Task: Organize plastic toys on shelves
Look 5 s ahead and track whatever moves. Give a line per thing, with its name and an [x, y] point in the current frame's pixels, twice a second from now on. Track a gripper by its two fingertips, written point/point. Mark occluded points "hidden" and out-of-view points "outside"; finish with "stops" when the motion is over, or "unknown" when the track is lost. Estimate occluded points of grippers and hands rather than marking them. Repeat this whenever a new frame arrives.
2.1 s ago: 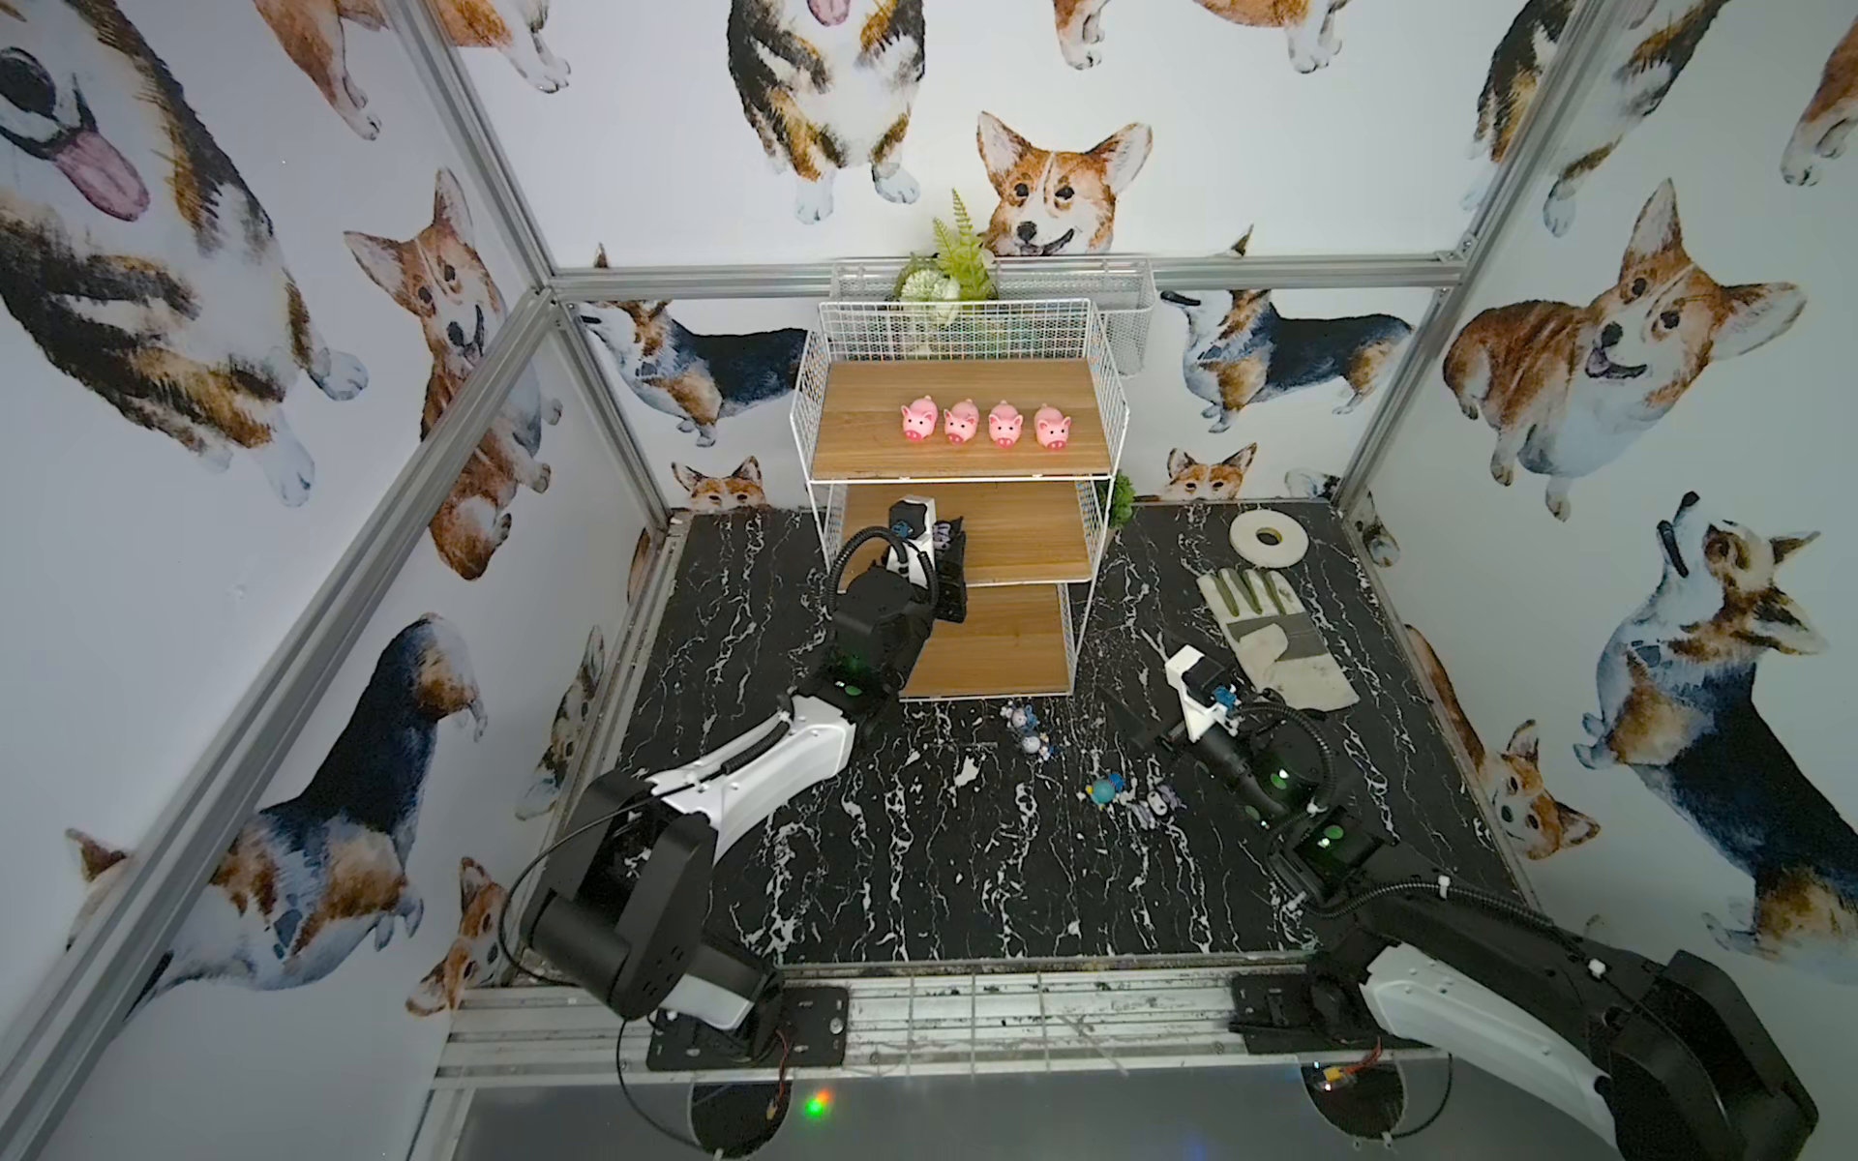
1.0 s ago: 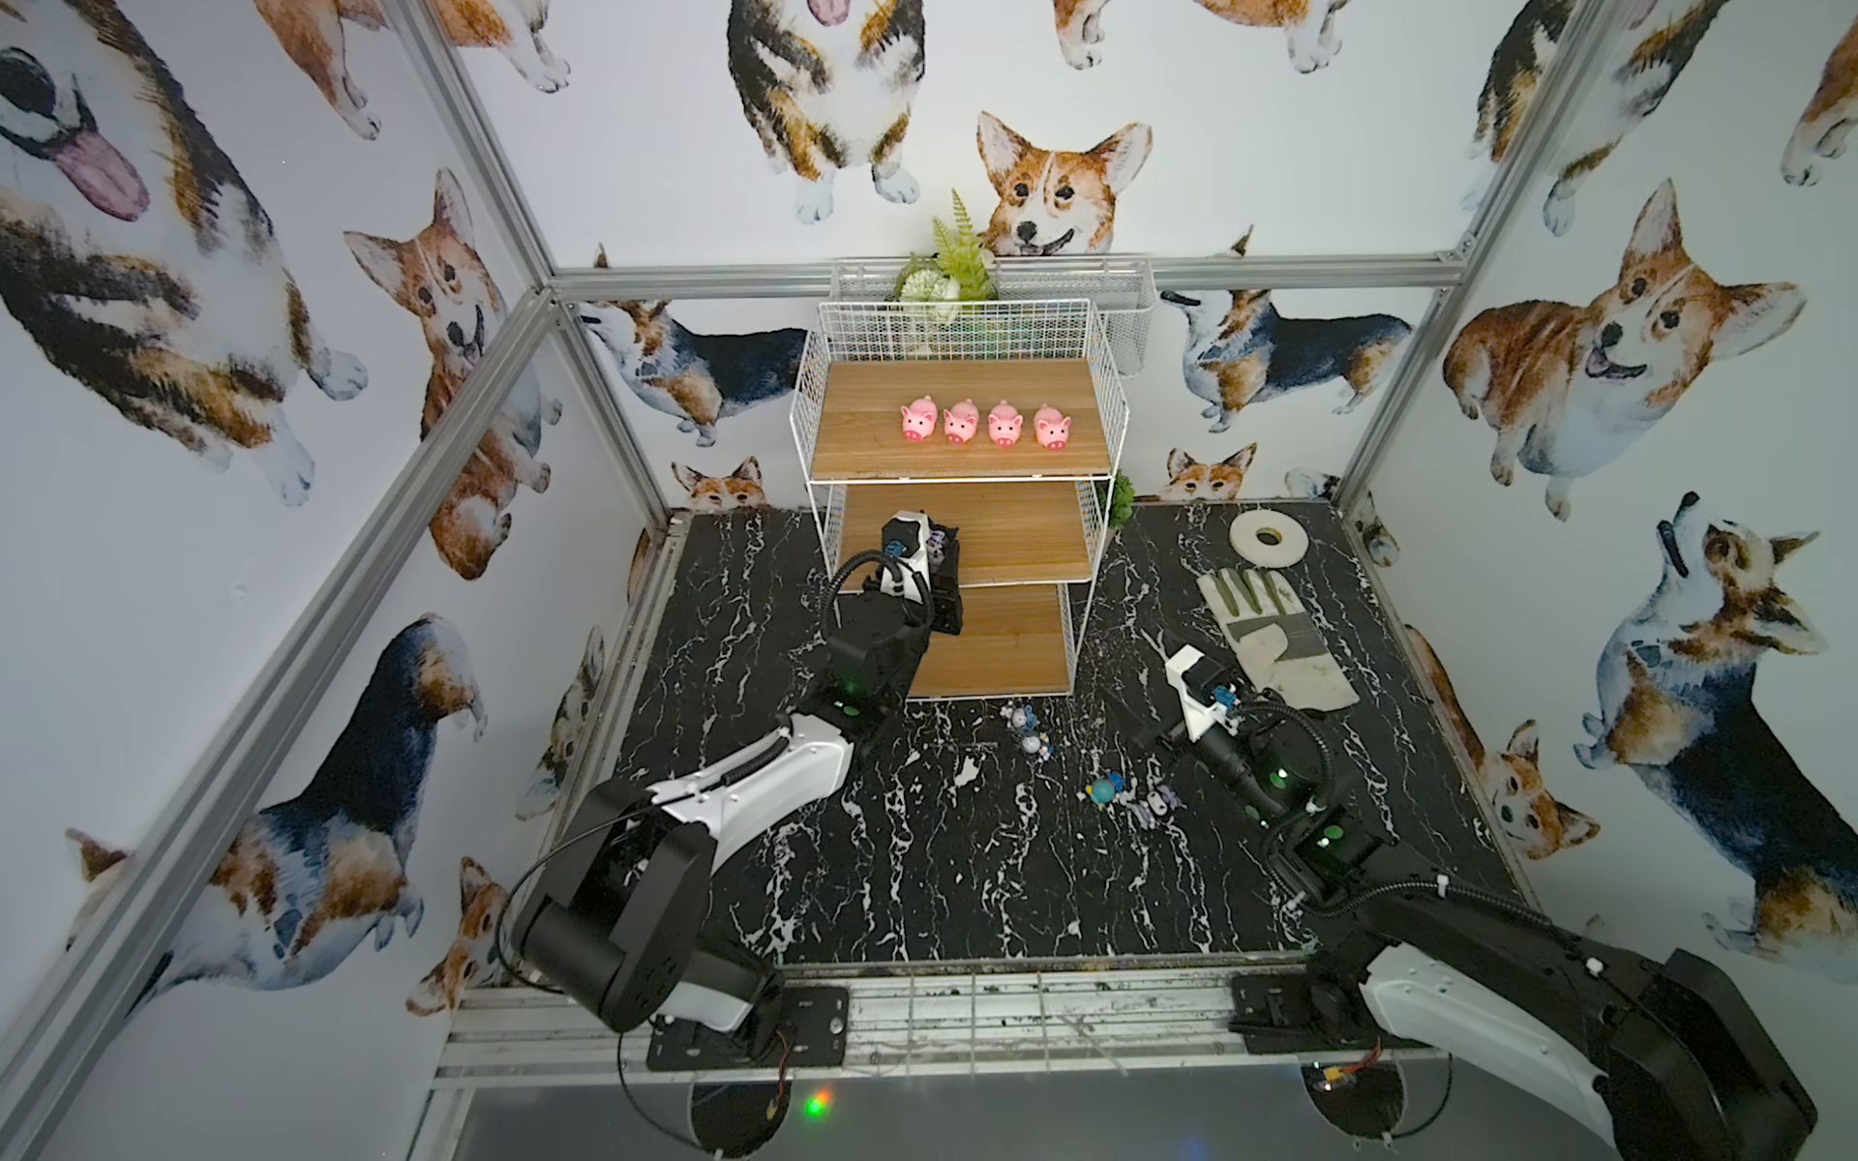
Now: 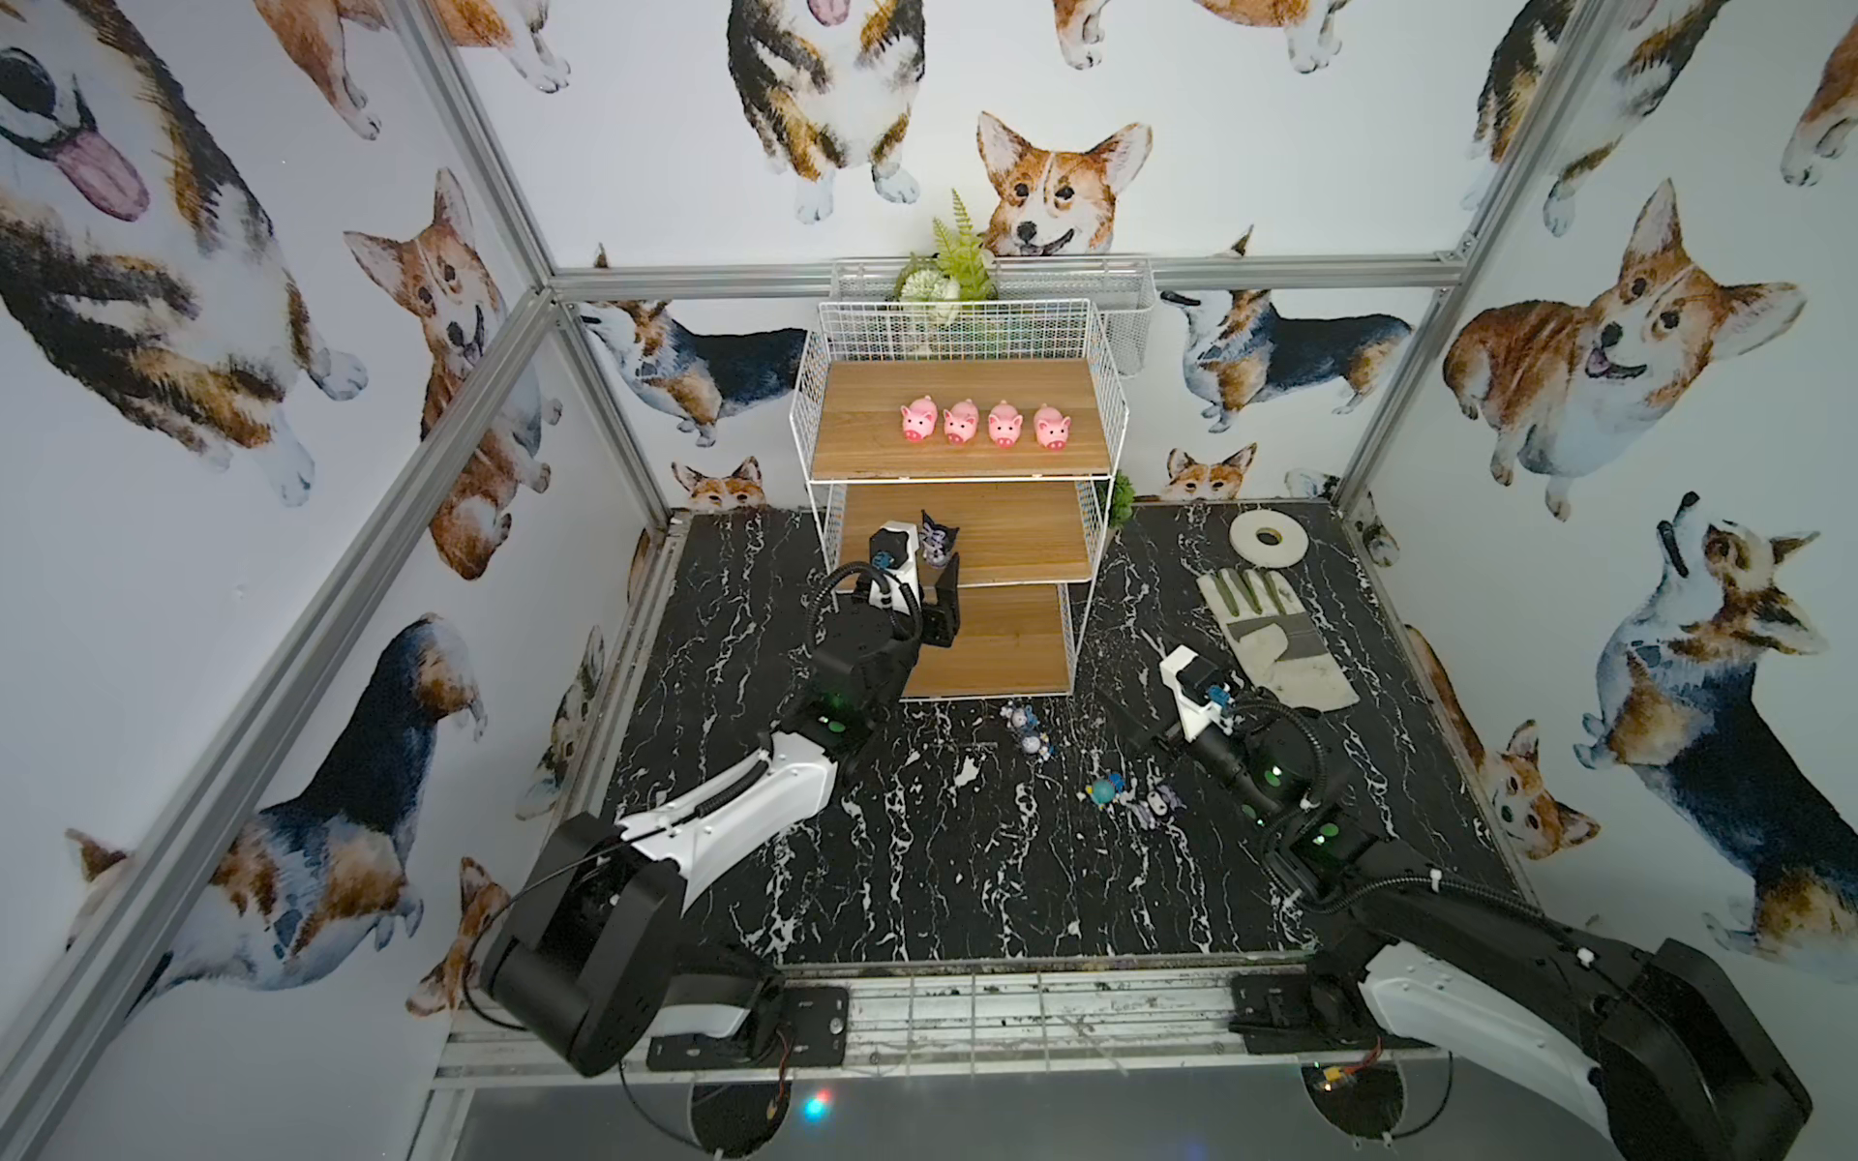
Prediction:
left gripper: [912, 554]/[955, 560] [894, 566]/[935, 572] [915, 569]/[941, 575] [923, 563]/[945, 567] [931, 557]/[950, 560] [938, 551]/[955, 554] [950, 618]/[990, 627] [983, 669]/[1024, 686] [1030, 711]/[1056, 736] [1076, 752]/[1088, 785] [1090, 763]/[1097, 795]
right gripper: [1103, 688]/[1144, 636] [1092, 682]/[1132, 636] [1095, 665]/[1135, 633] [1095, 670]/[1135, 638] [1095, 674]/[1135, 642] [1095, 676]/[1135, 644] [1099, 670]/[1129, 653] [1117, 702]/[1141, 689] [1145, 759]/[1165, 744] [1173, 816]/[1188, 799] [1162, 816]/[1177, 796]

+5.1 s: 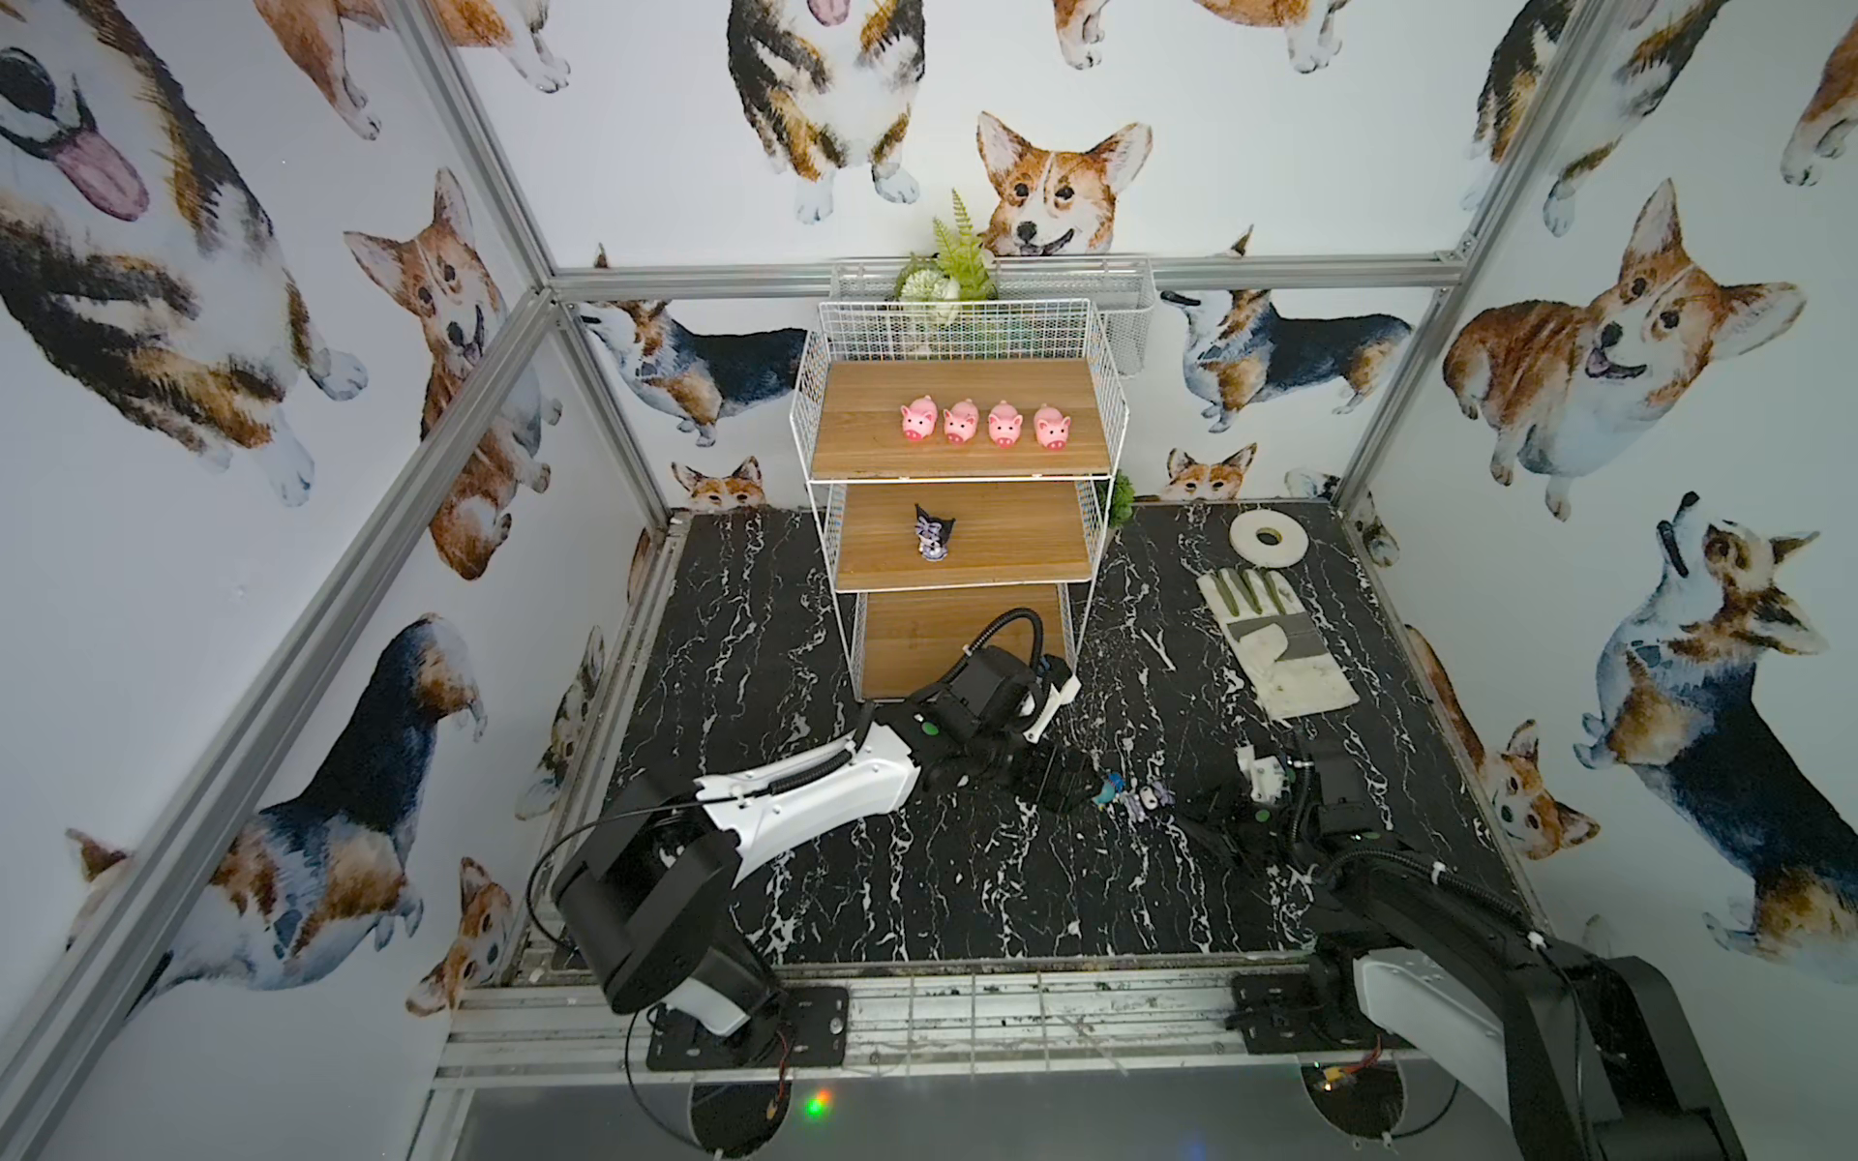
black and purple Kuromi figure: [1144, 801] [1135, 795] [1129, 792] [1126, 790] [1122, 788] [1121, 771] [1123, 746] [1123, 731] [1121, 729] [1118, 726] [1106, 717]
left gripper: [1092, 763]/[1097, 795] [1095, 766]/[1097, 795] [1092, 769]/[1097, 798] [1094, 769]/[1099, 799] [1096, 769]/[1100, 801] [1102, 754]/[1110, 787] [1111, 729]/[1125, 763] [1114, 717]/[1132, 748] [1112, 719]/[1130, 741] [1110, 720]/[1127, 738] [1097, 708]/[1118, 726]
right gripper: [1158, 813]/[1173, 792] [1147, 801]/[1158, 781] [1144, 795]/[1155, 769] [1137, 794]/[1146, 769] [1129, 793]/[1136, 769] [1126, 777]/[1131, 754] [1124, 752]/[1130, 729] [1124, 740]/[1129, 716] [1124, 740]/[1129, 712] [1126, 745]/[1132, 702] [1126, 740]/[1135, 694]

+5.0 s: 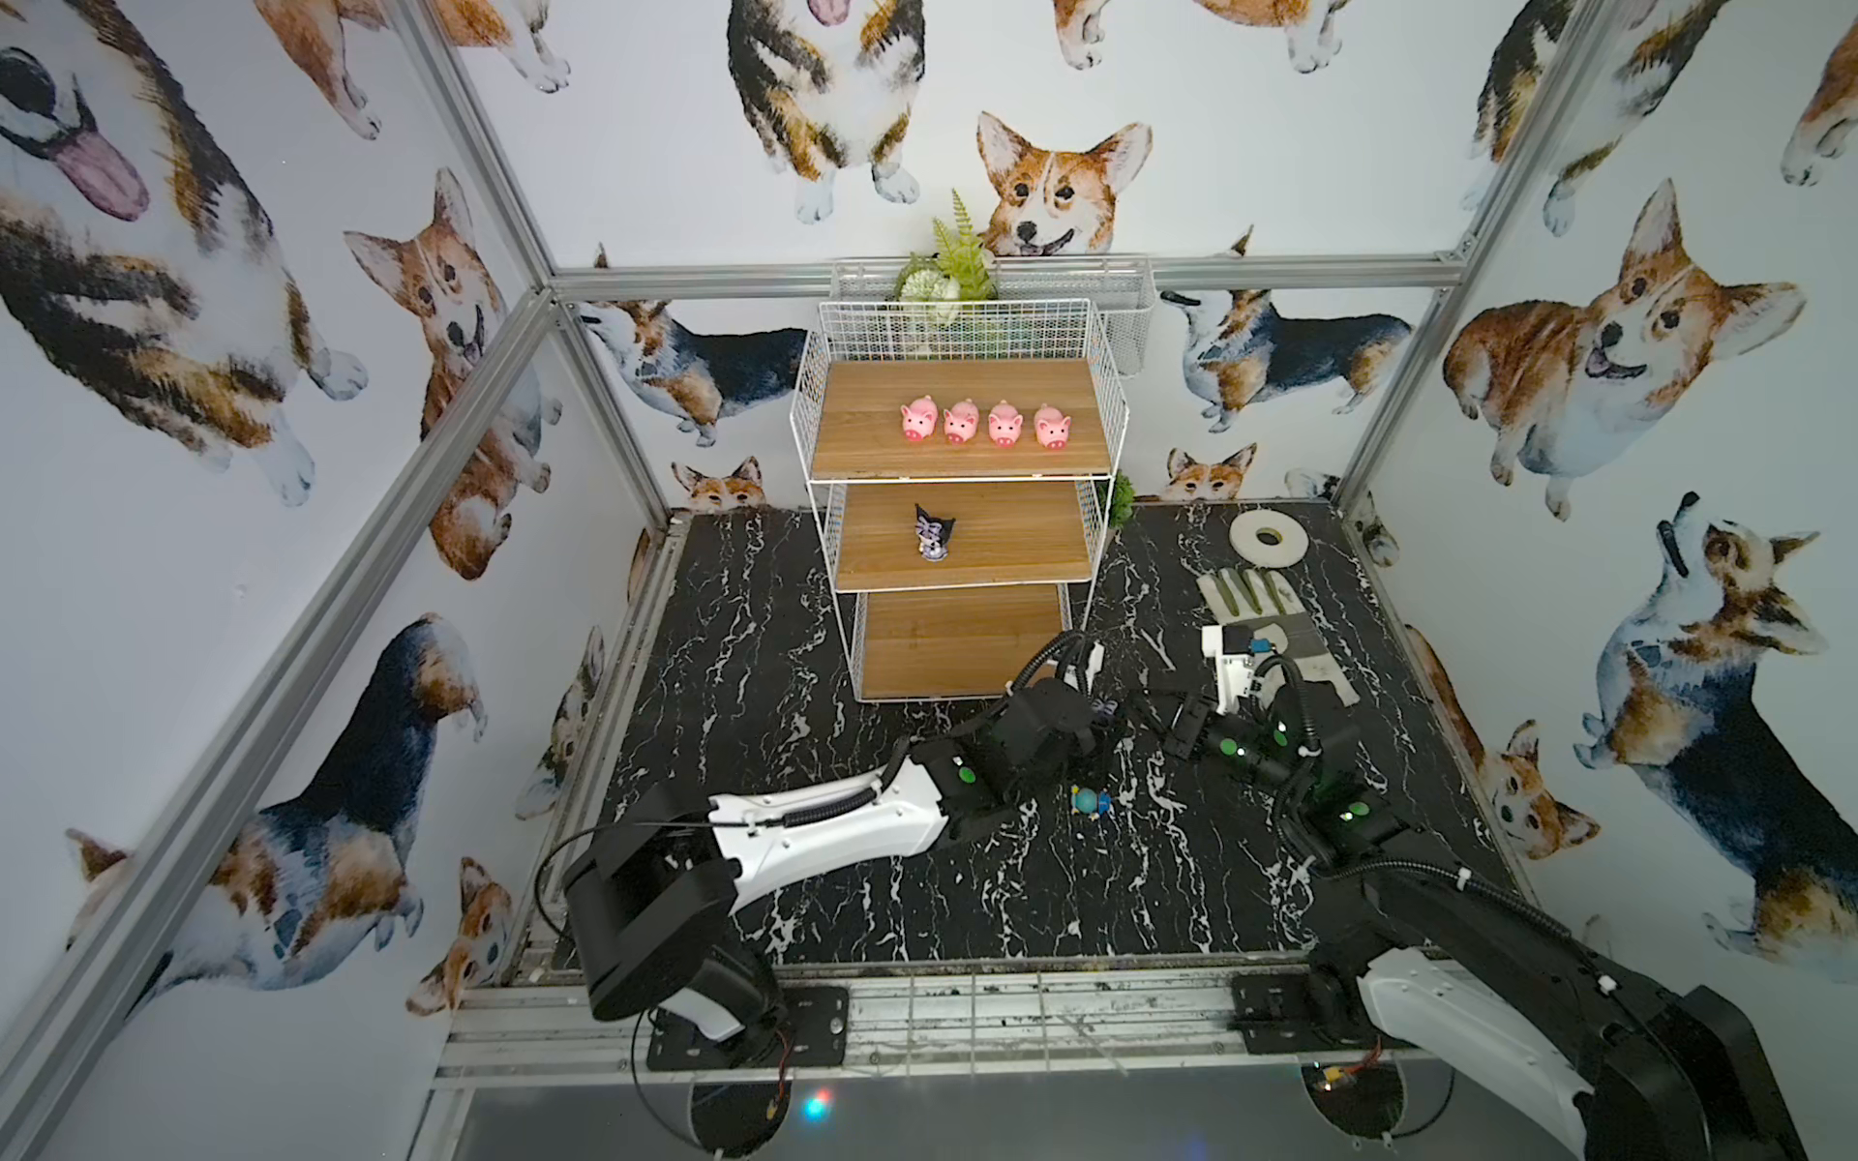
black and purple Kuromi figure: [1106, 717] [1077, 662] hidden hidden hidden hidden [1039, 528] stops
left gripper: [1097, 708]/[1118, 726] [1068, 659]/[1092, 670] [1048, 583]/[1071, 592] [1037, 538]/[1060, 544] [1039, 529]/[1062, 534] [1033, 530]/[1060, 536] [1025, 531]/[1065, 540] [1028, 595]/[1068, 607] [1002, 726]/[1036, 752] [970, 755]/[990, 788] [956, 759]/[974, 797]
right gripper: [1126, 740]/[1135, 694] [1141, 691]/[1153, 653] [1115, 676]/[1138, 641] [1113, 671]/[1142, 636] [1118, 677]/[1147, 642] [1118, 678]/[1147, 644] [1118, 679]/[1147, 644] [1106, 676]/[1138, 644] [1074, 726]/[1100, 705] [1045, 745]/[1066, 720] [1035, 753]/[1049, 727]

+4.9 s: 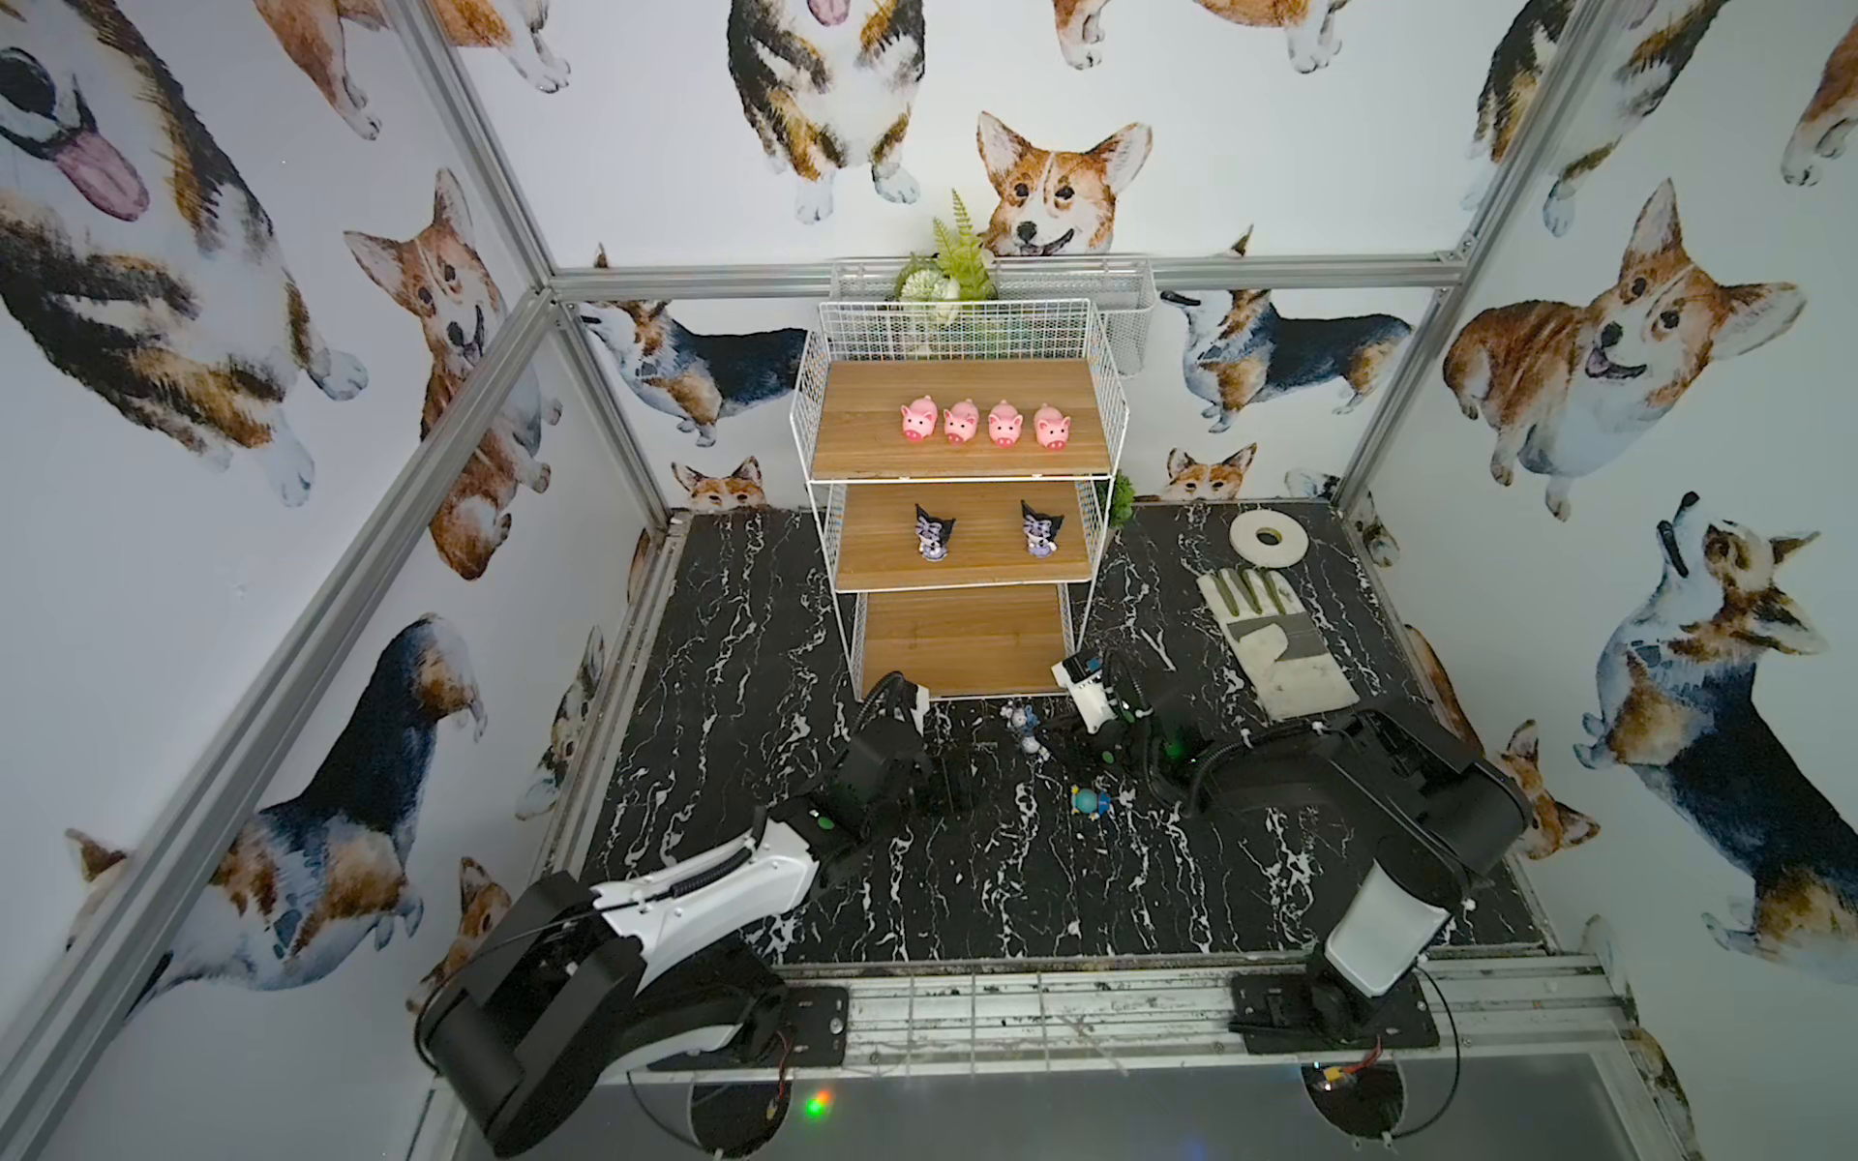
small lavender toy figure: [1034, 746] [1029, 746] [1018, 734] [1007, 721] [1007, 720] [1005, 722] [1002, 720] [1002, 720] [999, 720] hidden hidden
left gripper: [955, 760]/[972, 798] [961, 754]/[979, 794] [978, 740]/[991, 781] [993, 723]/[1004, 763] [1000, 717]/[1007, 758] [1002, 717]/[1007, 751] [999, 712]/[1005, 733] [999, 711]/[1004, 731] [996, 711]/[1002, 729] [989, 700]/[1002, 716] [987, 677]/[1004, 689]
right gripper: [1036, 752]/[1051, 726] [1030, 756]/[1041, 734] [1016, 746]/[1026, 727] [1004, 732]/[1016, 715] [1004, 731]/[1016, 714] [1004, 731]/[1016, 714] [1002, 731]/[1013, 714] [1002, 734]/[1016, 712] [1002, 742]/[1021, 708] [1040, 756]/[1063, 719] [1101, 765]/[1124, 725]

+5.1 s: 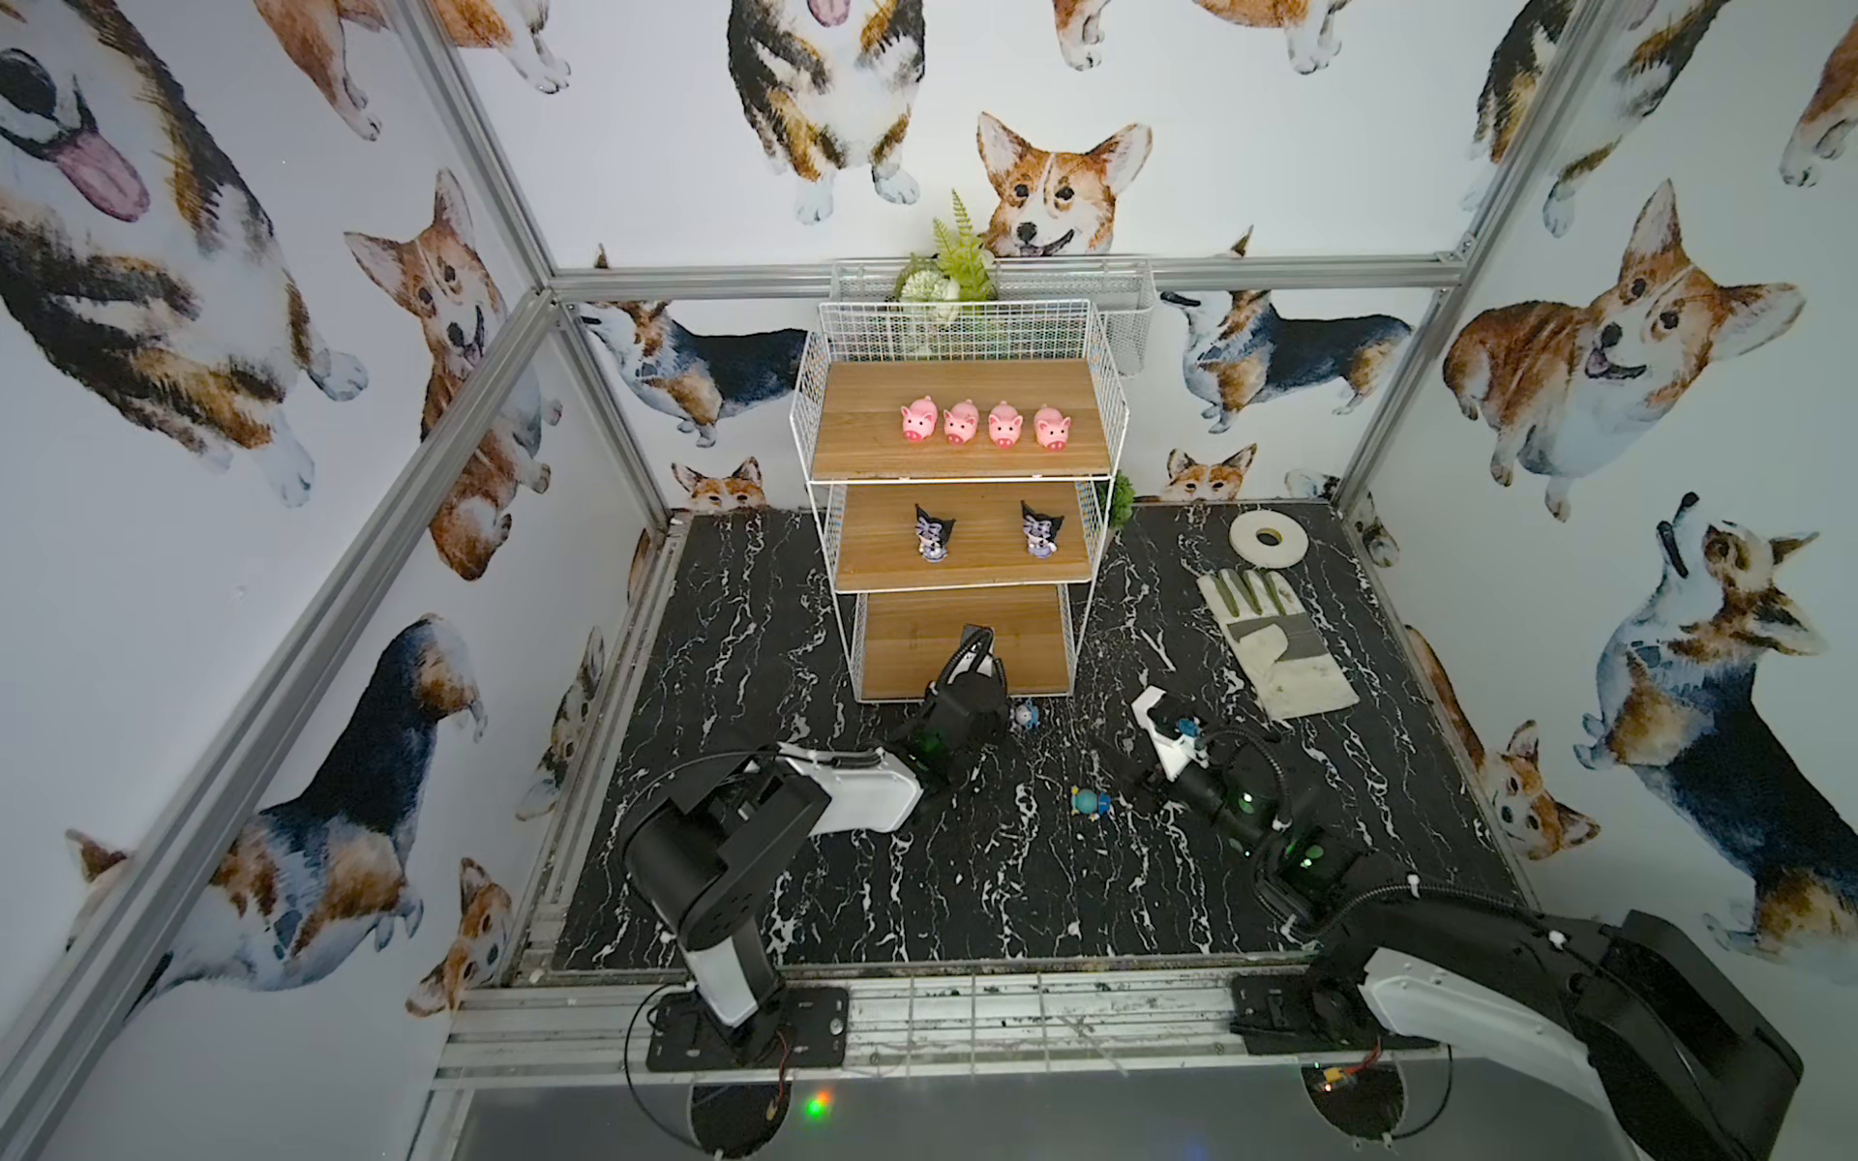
left gripper: [987, 670]/[1004, 682] [960, 641]/[978, 649] [937, 629]/[958, 635] [929, 629]/[953, 635] [929, 637]/[960, 645] [964, 692]/[993, 714] [964, 705]/[985, 736] [958, 711]/[979, 743] [953, 711]/[974, 743] stops
right gripper: [1115, 766]/[1138, 726] [1118, 772]/[1141, 731] [1118, 772]/[1141, 731] [1116, 773]/[1139, 732] [1108, 777]/[1131, 736] [1071, 762]/[1092, 727] [1041, 744]/[1056, 712] [1026, 732]/[1040, 706] stops

